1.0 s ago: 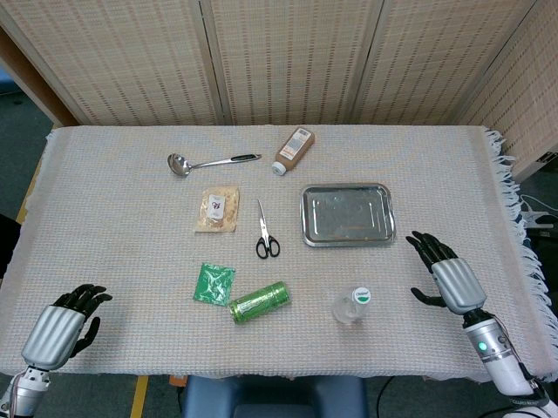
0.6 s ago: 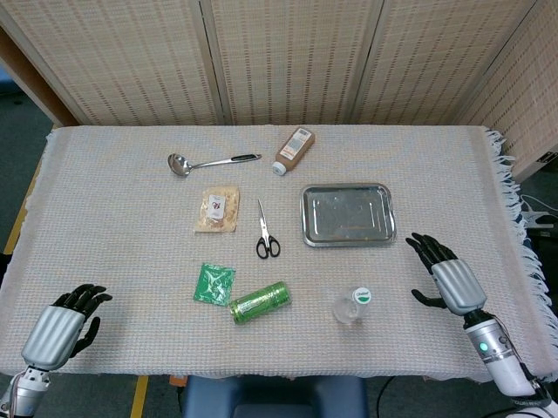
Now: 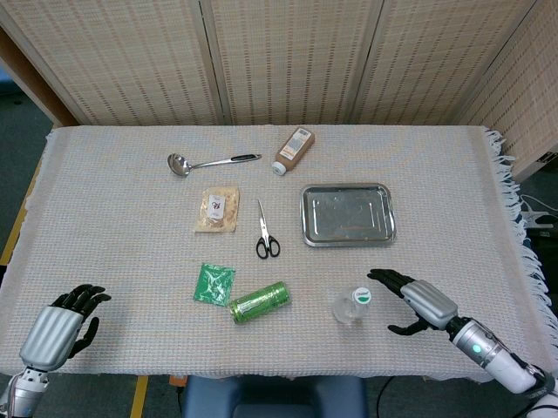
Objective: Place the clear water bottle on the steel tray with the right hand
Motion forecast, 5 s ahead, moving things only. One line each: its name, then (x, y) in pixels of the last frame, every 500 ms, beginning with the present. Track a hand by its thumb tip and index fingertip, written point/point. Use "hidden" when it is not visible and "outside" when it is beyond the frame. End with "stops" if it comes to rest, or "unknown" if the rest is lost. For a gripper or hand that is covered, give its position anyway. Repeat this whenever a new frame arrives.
clear water bottle: (351, 306) (349, 302) (357, 286) (380, 247) (371, 261) (388, 240) (400, 234) (385, 252) (385, 245) (386, 244) (377, 247)
right robot hand: (388, 327)/(367, 275) (358, 325)/(335, 278) (350, 302)/(339, 277) (389, 264)/(367, 228) (359, 275)/(351, 249) (372, 253)/(370, 226) (400, 248)/(391, 215) (373, 264)/(369, 238) (372, 257)/(369, 231) (374, 257)/(371, 231) (364, 261)/(359, 233)

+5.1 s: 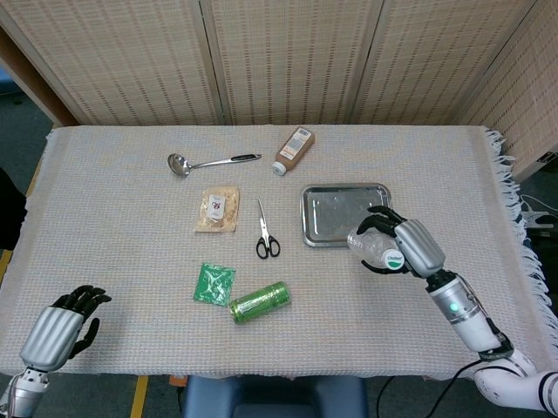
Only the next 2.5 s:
clear water bottle: (375, 247) (372, 219) (351, 212) (346, 205) stops
right robot hand: (362, 261)/(357, 233) (362, 234)/(358, 210) (342, 223)/(339, 202) (341, 219)/(341, 187) (358, 219)/(360, 170) (389, 222)/(387, 174)

